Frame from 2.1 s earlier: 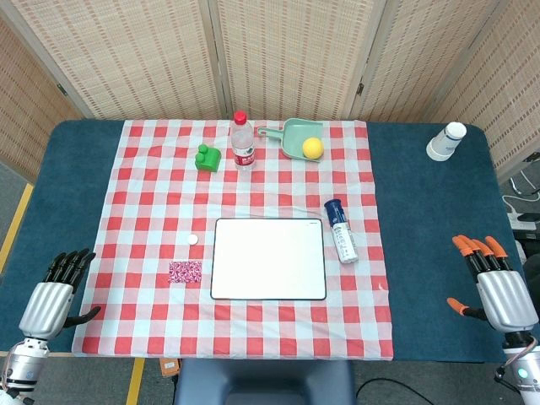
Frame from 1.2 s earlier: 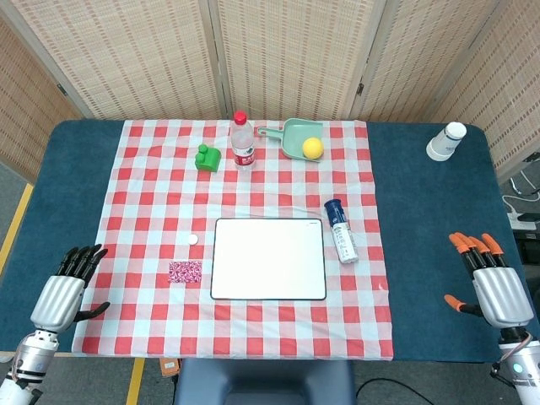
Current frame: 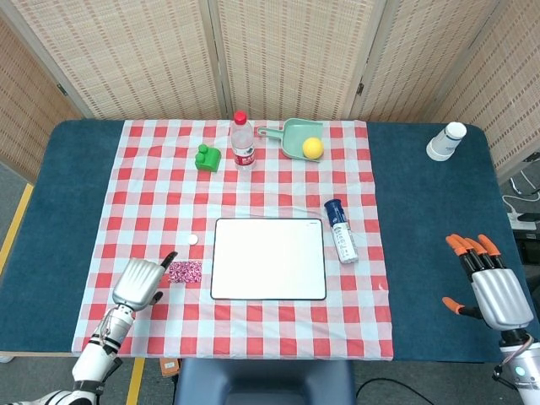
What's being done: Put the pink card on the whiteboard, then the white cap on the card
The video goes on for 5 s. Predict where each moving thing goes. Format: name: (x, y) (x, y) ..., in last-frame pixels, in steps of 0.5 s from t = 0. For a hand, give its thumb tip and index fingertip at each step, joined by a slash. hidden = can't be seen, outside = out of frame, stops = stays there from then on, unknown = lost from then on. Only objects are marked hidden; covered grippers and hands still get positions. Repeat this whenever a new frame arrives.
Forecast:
pink patterned card: (185, 272) (185, 272) (185, 272) (185, 272) (185, 272) (185, 272) (185, 271) (192, 267) (225, 263) (255, 261) (262, 257)
left robot hand: (161, 294)/(176, 252) (172, 289)/(181, 253) (178, 289)/(185, 254) (184, 289)/(189, 254) (185, 288)/(190, 254) (183, 285)/(187, 253) (182, 284)/(186, 252) (189, 278)/(192, 248) (221, 273)/(226, 244) (252, 269)/(257, 242) (247, 260)/(251, 234)
right robot hand: (443, 299)/(446, 238) (445, 296)/(448, 235) (445, 295)/(450, 234) (446, 294)/(451, 233) (448, 293)/(453, 232) (447, 293)/(452, 231) (447, 293)/(452, 231) (447, 293)/(452, 231) (448, 293)/(454, 231) (451, 292)/(459, 229) (453, 291)/(460, 228)

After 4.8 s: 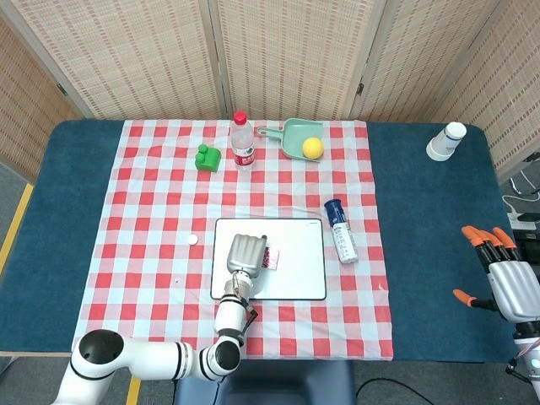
left robot hand: (261, 265)/(265, 239) (226, 252)/(231, 226) (187, 248)/(191, 220) (194, 246)/(197, 219) (193, 246)/(195, 220) (192, 246)/(195, 222) (193, 246)/(195, 224) (192, 245)/(195, 224) (206, 247)/(211, 225) (254, 260)/(261, 237) (271, 262)/(276, 241)
right robot hand: (454, 291)/(462, 228) (451, 292)/(457, 230) (444, 293)/(448, 231) (445, 292)/(450, 230) (445, 291)/(450, 230) (444, 292)/(448, 230) (445, 291)/(448, 230) (445, 291)/(449, 230) (446, 291)/(450, 229) (451, 290)/(460, 227) (456, 289)/(467, 226)

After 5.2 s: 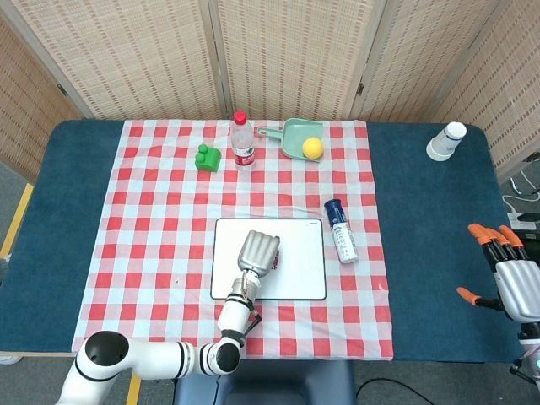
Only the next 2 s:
left robot hand: (273, 262)/(278, 240) (269, 260)/(273, 236) (240, 252)/(245, 227) (166, 249)/(161, 224) (97, 282)/(84, 234)
right robot hand: (457, 289)/(469, 225) (457, 288)/(468, 225) (455, 290)/(464, 227) (447, 294)/(452, 231) (444, 294)/(447, 232)

